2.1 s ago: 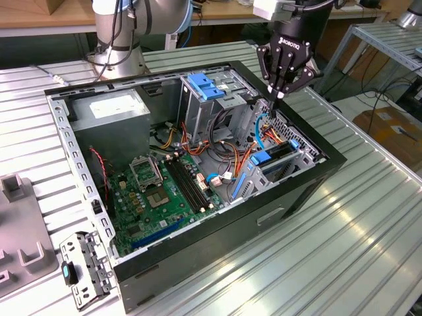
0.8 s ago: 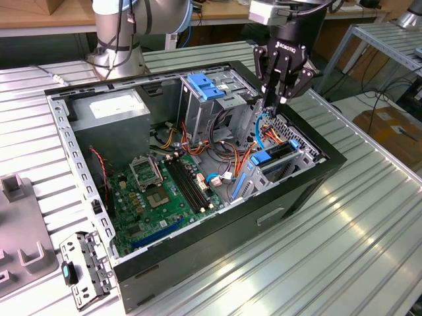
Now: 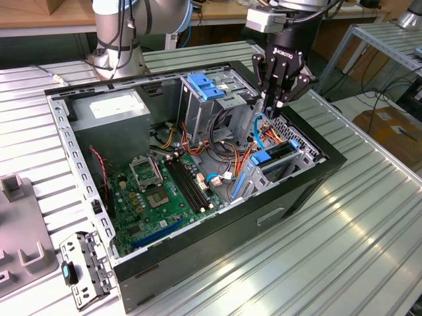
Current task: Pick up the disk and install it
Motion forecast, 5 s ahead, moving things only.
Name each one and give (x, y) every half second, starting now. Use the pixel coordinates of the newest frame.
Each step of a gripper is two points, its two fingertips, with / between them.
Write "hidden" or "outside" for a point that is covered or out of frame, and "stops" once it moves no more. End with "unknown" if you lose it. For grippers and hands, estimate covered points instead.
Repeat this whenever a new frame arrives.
gripper: (267, 111)/(276, 117) (269, 114)/(273, 117) (269, 114)/(274, 117) (271, 117)/(278, 121) (275, 125)/(277, 126) (275, 125)/(277, 126) (275, 125)/(277, 126) (275, 125)/(277, 126) (275, 125)/(277, 127) (277, 127)/(279, 128) (276, 129)/(279, 130)

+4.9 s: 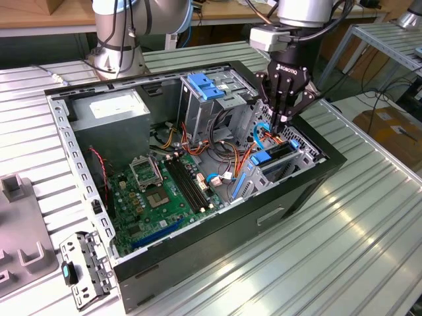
gripper: (276, 128)/(279, 129) (277, 130)/(279, 132) (279, 134)/(281, 135) (279, 134)/(281, 135) (279, 134)/(281, 135) (279, 134)/(281, 135) (278, 134)/(281, 135) (278, 134)/(280, 135) (278, 135)/(281, 137) (279, 138)/(282, 139) (280, 139)/(282, 140)

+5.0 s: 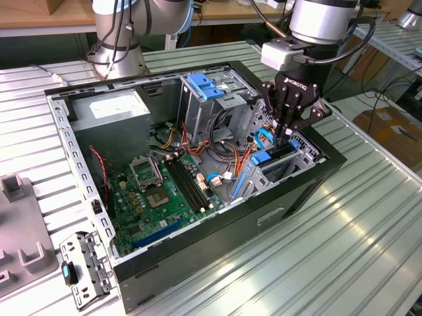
blue SATA cable: (262, 137) (262, 137) (263, 137) (263, 137) (261, 136) (260, 136) (259, 135) (257, 134) stops
gripper: (280, 139)/(282, 140) (280, 139)/(282, 141) (280, 139)/(283, 141) (281, 140)/(283, 141) (280, 139)/(282, 141) (273, 134)/(276, 136) (269, 128)/(271, 131) (266, 124)/(268, 126) stops

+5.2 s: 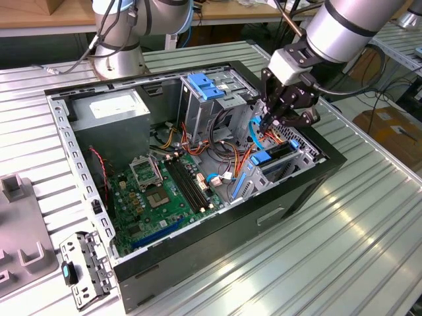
blue SATA cable: (255, 132) (256, 133) (257, 133) (258, 133) (259, 134) (260, 134) (260, 135) stops
gripper: (265, 123)/(267, 125) (267, 122)/(268, 125) (270, 126)/(272, 129) (272, 128)/(274, 131) (273, 130)/(275, 133) (275, 132)/(277, 135) (274, 132)/(276, 135) (276, 135)/(277, 138) stops

